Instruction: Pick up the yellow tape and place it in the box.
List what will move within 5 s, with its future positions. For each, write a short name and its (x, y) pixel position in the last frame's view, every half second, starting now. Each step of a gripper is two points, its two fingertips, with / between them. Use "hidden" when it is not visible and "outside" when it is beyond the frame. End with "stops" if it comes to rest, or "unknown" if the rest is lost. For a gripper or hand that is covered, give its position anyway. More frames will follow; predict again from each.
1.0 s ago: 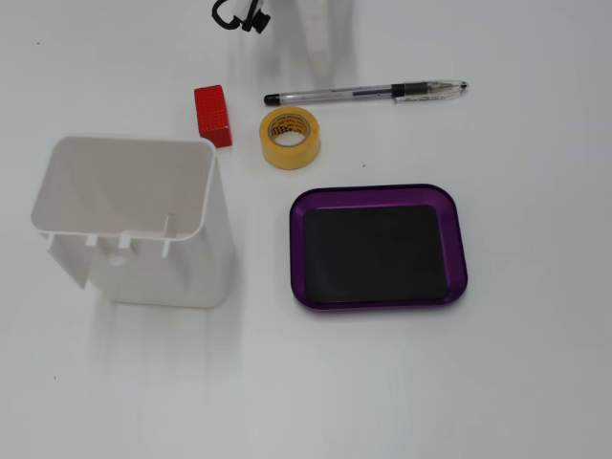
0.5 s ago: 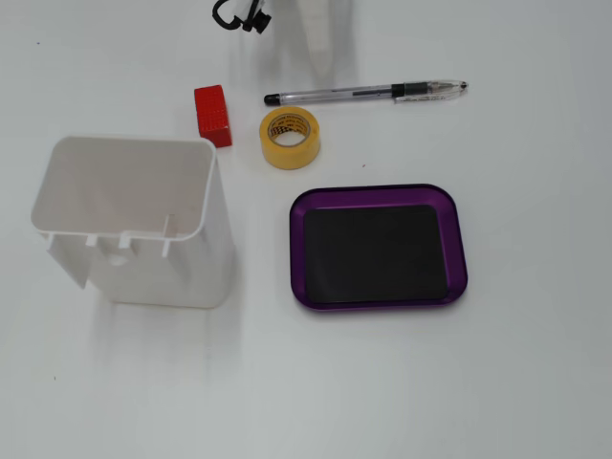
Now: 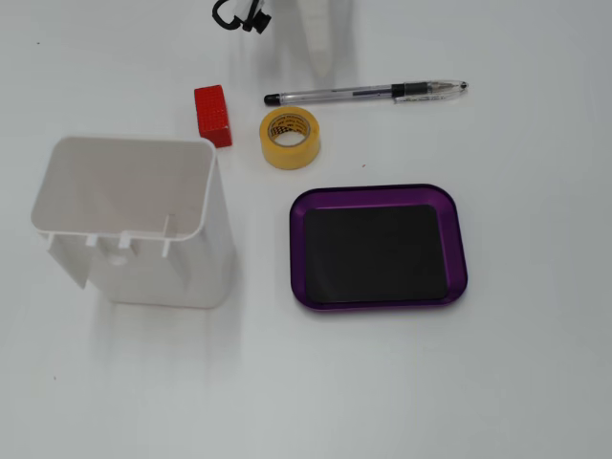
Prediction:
yellow tape roll: (290, 138) (290, 138) (290, 138) (290, 138) (290, 138) (291, 135) (294, 128) (390, 119) (416, 183) (410, 235) (407, 255)
white robot gripper: (321, 78)/(325, 74) (286, 77)/(296, 72) (278, 87)/(300, 77) (281, 114)/(302, 93) (285, 128)/(307, 107) (290, 131)/(310, 111) (300, 125)/(312, 113) (391, 117)/(390, 107) (414, 180)/(411, 167) (400, 195)/(397, 167) outside

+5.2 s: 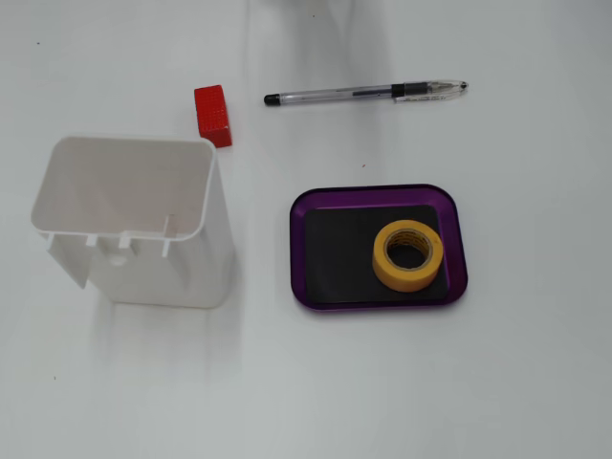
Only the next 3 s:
white robot gripper: outside (309, 48)/(318, 41) (311, 80)/(318, 70) (314, 75)/(318, 70) stops

